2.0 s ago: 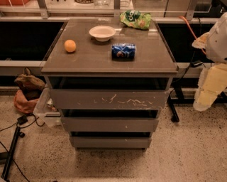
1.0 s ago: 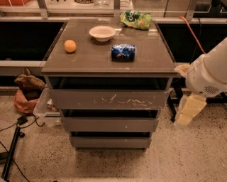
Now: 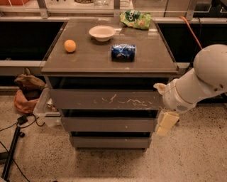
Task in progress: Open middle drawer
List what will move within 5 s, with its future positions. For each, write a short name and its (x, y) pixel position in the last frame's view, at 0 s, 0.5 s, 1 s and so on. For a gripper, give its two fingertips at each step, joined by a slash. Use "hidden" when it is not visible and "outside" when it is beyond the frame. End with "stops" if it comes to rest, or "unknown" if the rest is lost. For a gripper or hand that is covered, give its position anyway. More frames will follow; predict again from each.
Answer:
robot gripper: (154, 86)/(159, 136) (141, 95)/(140, 142) (134, 97)/(129, 141) (132, 100)/(127, 143) (127, 112)/(120, 150) (124, 115)/(117, 151) (122, 118)/(113, 152) (118, 116)/(109, 148) (116, 112)/(107, 143) stops

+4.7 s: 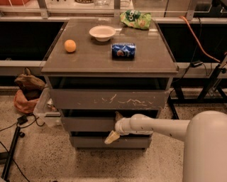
gray drawer: (110, 123) (110, 123) (110, 124) (110, 124) (110, 125) (110, 125) (109, 127) stops
robot gripper: (116, 112)/(106, 143) (116, 112)/(106, 143) (116, 113)/(107, 144) (116, 114)/(107, 145) (116, 116)/(107, 148) (116, 116)/(107, 148) (116, 119)/(107, 152) (116, 123)/(106, 157) (114, 122)/(104, 154) (110, 120)/(101, 152) (108, 120)/(98, 152)

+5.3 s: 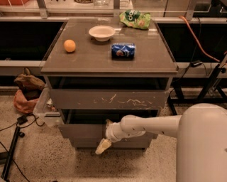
robot gripper: (107, 120)/(98, 153) (107, 120)/(97, 153) (107, 120)/(97, 152) (107, 119)/(96, 152) (106, 119)/(96, 151) (106, 118)/(95, 150) (106, 117)/(95, 149) (105, 117)/(93, 148) (106, 117)/(93, 147) (106, 118)/(92, 148) (107, 121)/(92, 152)

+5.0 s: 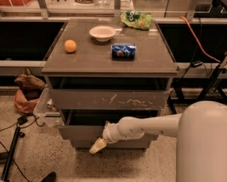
gray drawer: (109, 128) (109, 128) (109, 128) (109, 129) (109, 130) (109, 131) (109, 132) (109, 133) (109, 133) (109, 134) (109, 135)
robot gripper: (107, 121)/(92, 152) (107, 121)/(91, 152) (107, 122)/(91, 152) (106, 124)/(89, 155) (106, 126)/(89, 156) (106, 127)/(88, 157) (106, 128)/(88, 159) (105, 130)/(87, 162) (104, 130)/(85, 162) (101, 133)/(82, 166) (101, 135)/(82, 168)

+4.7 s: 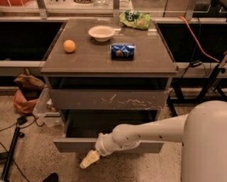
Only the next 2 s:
robot gripper: (101, 134)/(82, 167) (101, 136)/(82, 169) (101, 138)/(81, 172) (102, 145)/(81, 176) (105, 160)/(82, 181)

